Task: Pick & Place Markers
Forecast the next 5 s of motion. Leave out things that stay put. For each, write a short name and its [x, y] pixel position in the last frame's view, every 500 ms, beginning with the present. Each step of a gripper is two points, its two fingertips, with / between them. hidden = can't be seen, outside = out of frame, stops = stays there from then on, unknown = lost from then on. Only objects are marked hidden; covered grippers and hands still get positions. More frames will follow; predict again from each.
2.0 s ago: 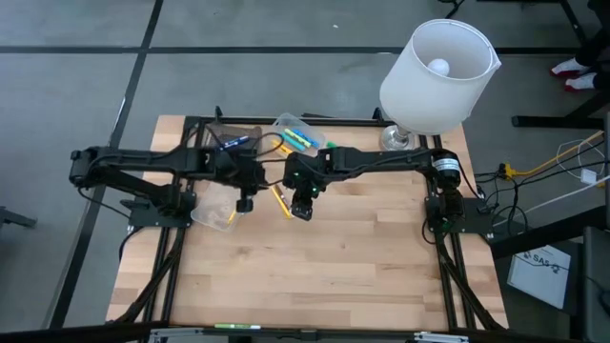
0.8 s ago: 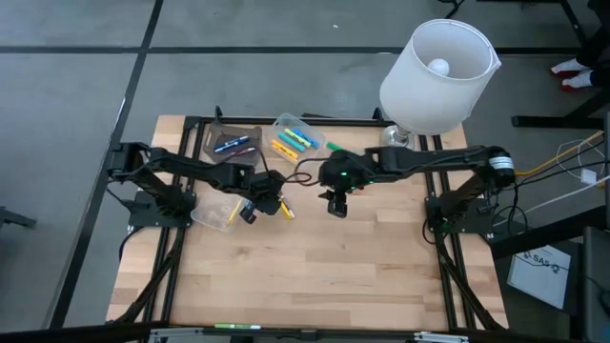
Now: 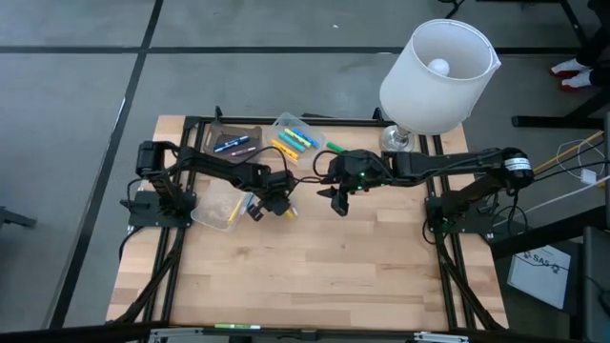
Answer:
yellow marker: [281, 203] [279, 206] [276, 212] [275, 207] [273, 194] [269, 176] [262, 163] [248, 165] [233, 171] [223, 182] [221, 193]
robot's left gripper: [283, 204]/[280, 206] [280, 209]/[278, 210] [276, 212]/[276, 213] [278, 207]/[277, 208] [275, 194]/[275, 195] [271, 177]/[271, 178] [266, 162]/[266, 163] [252, 162]/[253, 163] [234, 171]/[235, 172] [223, 183]/[224, 184] [221, 195]/[222, 195]
robot's right gripper: [318, 193]/[320, 184] [318, 191]/[321, 181] [318, 188]/[321, 178] [318, 186]/[321, 176] [317, 185]/[321, 175] [317, 185]/[321, 175] [318, 181]/[322, 171] stops

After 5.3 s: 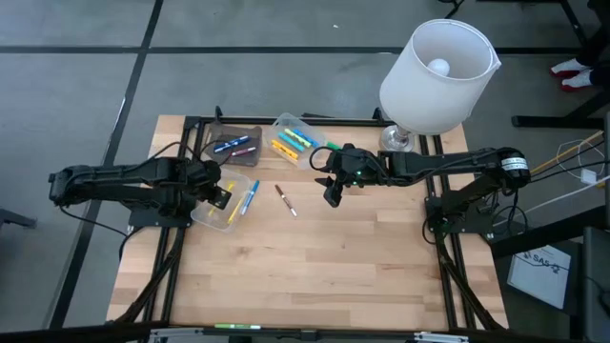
robot's left gripper: [223, 199]/[224, 199] [222, 197]/[225, 199] [232, 189]/[235, 192] [254, 171]/[254, 175] [270, 189]/[270, 193] [283, 188]/[282, 192] [284, 195]/[282, 198] [285, 197]/[283, 199] [277, 198]/[275, 201] [287, 198]/[284, 201] [288, 200]/[285, 203]
robot's right gripper: [316, 180]/[320, 171] [316, 180]/[320, 171] [315, 180]/[320, 171] [314, 179]/[319, 170] [311, 182]/[316, 174] [307, 180]/[311, 171] [301, 167]/[306, 158] [301, 165]/[306, 156] [328, 176]/[335, 169] [344, 177]/[351, 169] [344, 177]/[351, 170]

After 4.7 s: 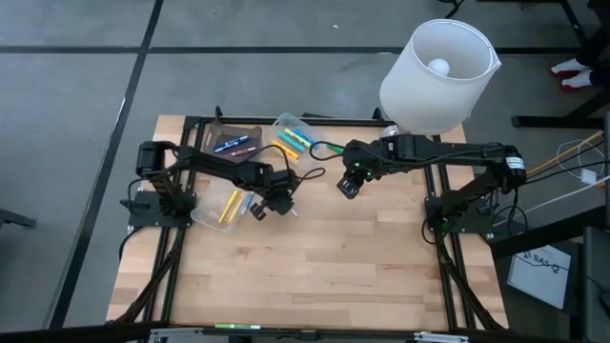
brown and white pen: [286, 200] [298, 191] [309, 186] [306, 188] [302, 191] hidden hidden hidden hidden [289, 200] [277, 199]
robot's left gripper: [286, 202]/[284, 205] [287, 201]/[285, 203] [295, 193]/[294, 196] [289, 172]/[289, 176] [272, 153]/[273, 157] [270, 154]/[271, 158] [270, 155]/[271, 158] [270, 155]/[271, 158] [269, 155]/[270, 159] [251, 144]/[252, 148] [240, 136]/[241, 140]
robot's right gripper: [345, 177]/[352, 170] [344, 177]/[351, 169] [343, 177]/[351, 171] [319, 186]/[326, 182] [299, 193]/[306, 187] [299, 192]/[306, 186] [296, 205]/[302, 199] [299, 203]/[302, 199] [299, 204]/[300, 203] [294, 204]/[295, 203] [280, 204]/[281, 203]

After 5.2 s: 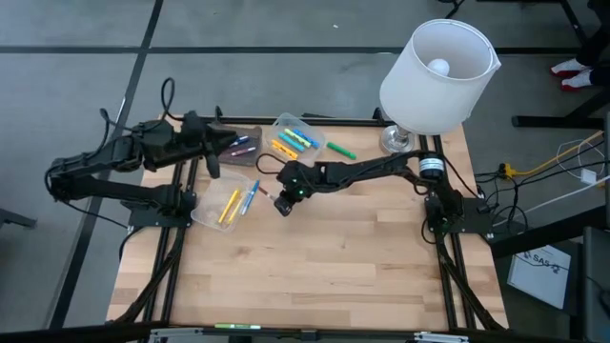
brown and white pen: [273, 198] [255, 222] [226, 279] [203, 307] [192, 320] [192, 320] [192, 320] [192, 320] [192, 320] hidden hidden
blue and white pen: [250, 197] [253, 198] [262, 199] [270, 200] [276, 202] [280, 204] [283, 204] stops
robot's left gripper: [236, 133]/[238, 136] [234, 128]/[236, 131] [229, 123]/[232, 128] [237, 164]/[237, 171] [228, 212]/[226, 218] [215, 249]/[211, 254] [202, 269]/[194, 277] [204, 290]/[196, 298] [209, 313]/[201, 320] [211, 321]/[204, 329] [212, 319]/[205, 327]
robot's right gripper: [277, 202]/[277, 201] [268, 191]/[268, 190] [260, 175]/[260, 175] [272, 188]/[272, 188] [293, 203]/[293, 202] [299, 214]/[299, 213] [305, 208]/[305, 207] [302, 210]/[303, 209] stops

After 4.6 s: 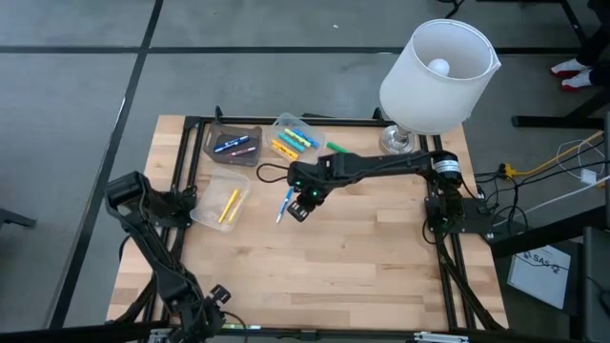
brown and white pen: hidden hidden hidden hidden hidden hidden hidden hidden [234, 185] [238, 168] hidden
robot's left gripper: [211, 324]/[204, 332] [212, 316]/[206, 324] [209, 306]/[205, 312] [206, 307]/[206, 308] [203, 295]/[203, 297] [207, 275]/[207, 276] [220, 256]/[220, 257] [235, 221]/[235, 222] [241, 187]/[242, 188] [250, 159]/[250, 159] [247, 143]/[248, 143]
robot's right gripper: [302, 208]/[303, 207] [300, 211]/[301, 210] [299, 210]/[300, 209] [298, 209]/[299, 208] [300, 210]/[301, 209] [305, 214]/[306, 213] [313, 205]/[313, 204] [314, 189]/[315, 188] [312, 183]/[313, 182] [326, 191]/[327, 190] [324, 194]/[324, 193]

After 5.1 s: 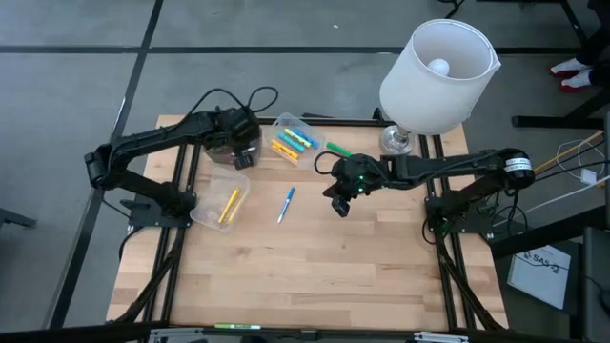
robot's left gripper: [247, 140]/[247, 141] [246, 135]/[246, 136] [247, 137]/[247, 138] [245, 138]/[245, 139] [241, 133]/[242, 138] [247, 124]/[249, 131] [254, 127]/[258, 134] [268, 142]/[272, 148] [272, 150]/[277, 157] stops
robot's right gripper: [324, 194]/[324, 193] [324, 189]/[325, 188] [324, 189]/[325, 188] [324, 188]/[325, 187] [324, 188]/[325, 187] [325, 188]/[325, 187] [325, 188]/[325, 187] [326, 187]/[327, 186] [326, 192]/[328, 183] [333, 164]/[339, 155] [340, 151]/[346, 144]

